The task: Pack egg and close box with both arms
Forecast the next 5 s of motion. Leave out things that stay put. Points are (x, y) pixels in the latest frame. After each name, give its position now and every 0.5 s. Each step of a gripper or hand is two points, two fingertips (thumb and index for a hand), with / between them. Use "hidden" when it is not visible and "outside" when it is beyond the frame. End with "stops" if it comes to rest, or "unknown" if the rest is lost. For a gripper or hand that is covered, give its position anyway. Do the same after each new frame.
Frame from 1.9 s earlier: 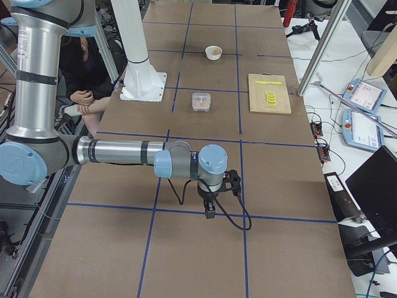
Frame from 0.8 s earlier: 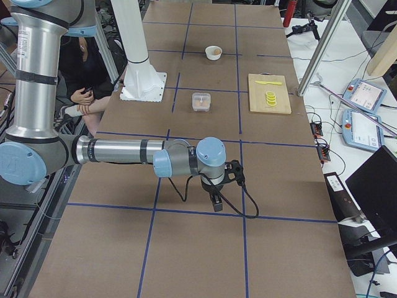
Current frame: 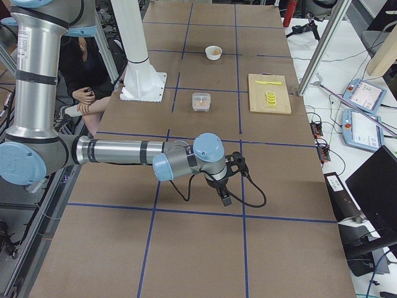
hand on the left: (88, 88)/(94, 92) (87, 88)/(93, 93) (86, 89)/(92, 93) (86, 90)/(92, 94) (86, 91)/(92, 94) (79, 104)/(82, 108) (70, 119)/(69, 124) (70, 119)/(69, 125) (83, 101)/(84, 109) (88, 94)/(93, 102) (87, 96)/(94, 102)
hand on the right: (79, 104)/(81, 113) (79, 105)/(81, 113) (79, 105)/(81, 113) (79, 105)/(81, 114) (79, 105)/(81, 114) (79, 107)/(82, 115) (79, 108)/(83, 116) (80, 109)/(84, 117) (81, 108)/(86, 119) stops
robot's left gripper: outside outside (233, 16)/(224, 19) (226, 36)/(217, 40) (221, 44)/(213, 47) (220, 48)/(212, 51) (219, 50)/(212, 52) (218, 50)/(211, 53) (219, 51)/(212, 54) stops

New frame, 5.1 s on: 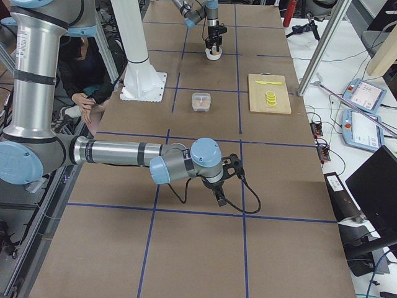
hand on the left: (87, 96)/(94, 102) (88, 97)/(95, 103) (88, 98)/(95, 104) (84, 110)/(85, 115) (81, 120)/(77, 124) (80, 119)/(77, 123) (79, 118)/(76, 123) stops
hand on the right: (81, 110)/(86, 122) (81, 111)/(85, 121) (81, 112)/(83, 121) (78, 114)/(78, 121) (75, 115)/(74, 122) (71, 114)/(71, 122) (68, 114)/(68, 121) stops

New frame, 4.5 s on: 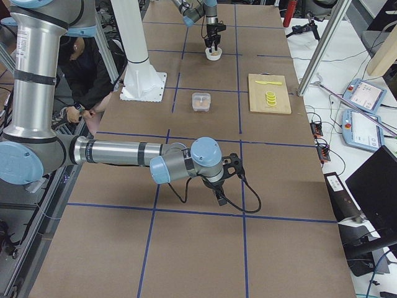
hand on the left: (79, 117)/(76, 122) (78, 116)/(76, 122) (78, 116)/(75, 121) (78, 115)/(75, 120) (79, 115)/(76, 120) (79, 114)/(76, 120) (80, 114)/(77, 120) (82, 115)/(78, 120) (84, 116)/(80, 121) (87, 116)/(83, 123) (88, 115)/(85, 121)
hand on the right: (67, 112)/(69, 120) (67, 112)/(68, 120) (66, 111)/(68, 120) (66, 111)/(67, 119) (67, 111)/(68, 119) (67, 110)/(68, 119) (68, 111)/(68, 119) (69, 111)/(70, 119) (73, 112)/(74, 120) (78, 112)/(78, 120) (82, 111)/(83, 119)

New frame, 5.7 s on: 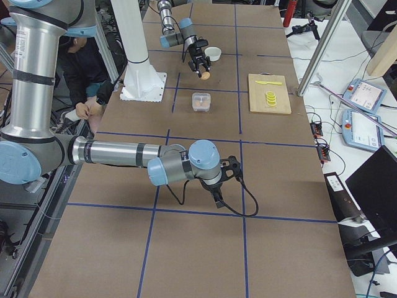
brown egg: (205, 76) (204, 84) (203, 91) (202, 92) (203, 95) stops
hand on the right: (89, 108)/(91, 115) (88, 103)/(91, 110) (87, 100)/(90, 107) (86, 104)/(89, 112) (84, 108)/(87, 116) (83, 111)/(85, 119) stops
robot's left gripper: (209, 76)/(201, 78) (206, 86)/(199, 89) (207, 92)/(199, 95) (206, 92)/(198, 95) (205, 92)/(197, 95) (205, 90)/(194, 94) (209, 82)/(196, 86) (219, 71)/(207, 75) (234, 44)/(225, 50) (240, 19)/(236, 27) outside/(235, 6)
robot's right gripper: (212, 182)/(220, 203) (213, 183)/(220, 204) (213, 185)/(219, 207) (212, 187)/(218, 209) (211, 188)/(217, 210) stops

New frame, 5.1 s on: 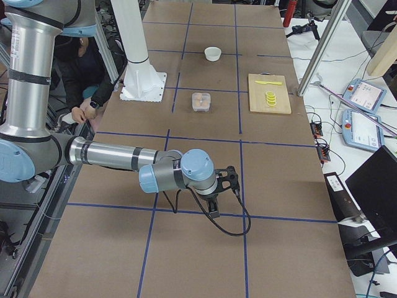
hand on the left: (85, 115)/(84, 122) outside outside outside (78, 115)/(76, 121) (76, 115)/(75, 122) outside outside outside (76, 116)/(76, 124) (77, 116)/(76, 124)
robot's left gripper: outside/(234, 5) outside stops
robot's right gripper: (212, 190)/(216, 212) (215, 178)/(219, 199) (215, 149)/(218, 166) (209, 128)/(209, 142) (206, 101)/(205, 114) (209, 80)/(207, 92) (217, 85)/(216, 97) (224, 110)/(227, 123) (223, 152)/(229, 169) (200, 186)/(202, 206) (195, 191)/(194, 212)

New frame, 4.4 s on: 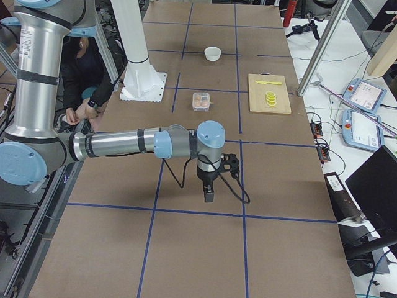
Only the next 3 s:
hand on the right: (78, 112)/(80, 119) (81, 112)/(84, 119) (84, 113)/(87, 119) (87, 114)/(91, 119) (85, 113)/(89, 119) (84, 112)/(87, 119) (82, 112)/(85, 119)
robot's right gripper: (205, 181)/(208, 201) (195, 190)/(195, 212) (194, 191)/(193, 213) (194, 192)/(193, 213) (193, 193)/(192, 214) stops

